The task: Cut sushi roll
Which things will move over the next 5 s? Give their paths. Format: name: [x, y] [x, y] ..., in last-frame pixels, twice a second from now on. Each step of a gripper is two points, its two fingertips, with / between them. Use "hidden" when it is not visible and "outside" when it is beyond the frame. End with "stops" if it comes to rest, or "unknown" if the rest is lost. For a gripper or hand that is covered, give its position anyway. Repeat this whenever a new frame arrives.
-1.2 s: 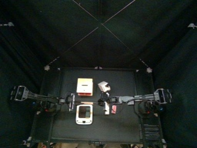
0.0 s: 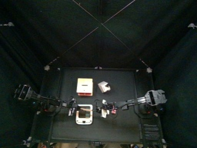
robot's right gripper: [95, 114]/[95, 111] [96, 114]/[96, 111] [95, 112]/[95, 110] [95, 111]/[95, 109] stops

